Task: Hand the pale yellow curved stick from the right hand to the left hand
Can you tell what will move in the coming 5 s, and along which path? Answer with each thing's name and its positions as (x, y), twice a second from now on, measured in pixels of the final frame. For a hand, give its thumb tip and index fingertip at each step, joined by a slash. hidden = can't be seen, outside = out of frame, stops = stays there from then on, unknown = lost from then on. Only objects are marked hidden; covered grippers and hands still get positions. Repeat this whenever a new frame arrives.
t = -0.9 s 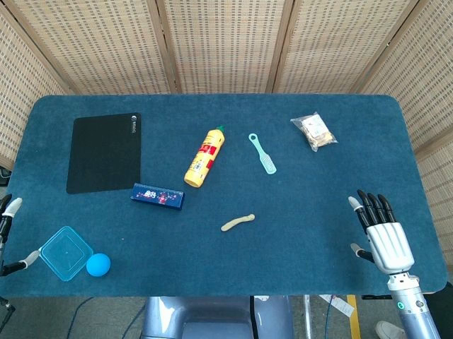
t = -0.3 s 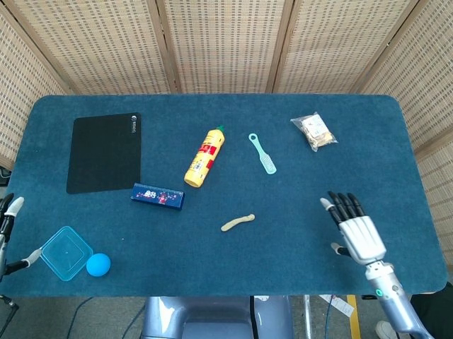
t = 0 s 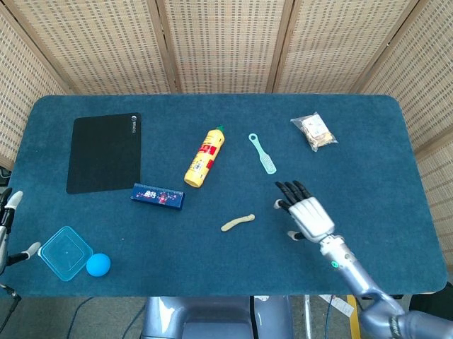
pale yellow curved stick: (237, 222) (237, 222) (237, 222) (237, 222) (238, 222) (236, 223) (230, 211) (220, 203) (215, 203) (209, 202) (210, 203)
left robot hand: (39, 244)/(21, 193) (40, 239)/(23, 188) (35, 239)/(17, 187) (35, 239)/(18, 188) (36, 239)/(18, 188) (38, 240)/(22, 189) (75, 227)/(74, 178) (125, 216)/(139, 177) (169, 216)/(185, 190) (184, 215)/(198, 195) (190, 213)/(201, 198)
right robot hand: (289, 233)/(275, 206) (249, 228)/(243, 213) (245, 222)/(240, 210) (245, 223)/(241, 215) (246, 222)/(242, 216) (243, 221)/(240, 216) (237, 210)/(234, 205) (228, 203)/(225, 198) (222, 202)/(220, 197) (216, 202)/(214, 197) (216, 201)/(213, 196)

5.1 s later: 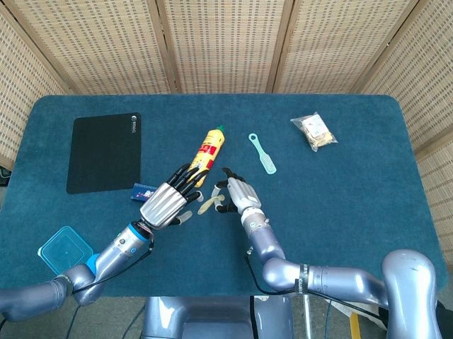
left robot hand: (191, 213)/(202, 199) (193, 211)/(203, 200) (197, 212)/(205, 202) (201, 213)/(208, 205) (207, 214)/(213, 206) (207, 212)/(212, 205) (209, 213)/(213, 205) (211, 213)/(214, 205) (212, 213)/(214, 205) (212, 213)/(214, 205) (207, 210)/(210, 204)
right robot hand: (216, 201)/(214, 196) (217, 201)/(214, 196) (218, 201)/(215, 197) (220, 201)/(216, 197) (220, 202)/(217, 197) (220, 202)/(217, 197) (219, 202)/(216, 197) (219, 202)/(216, 197) (220, 202)/(216, 197) (220, 203)/(217, 198) (226, 199)/(223, 194)

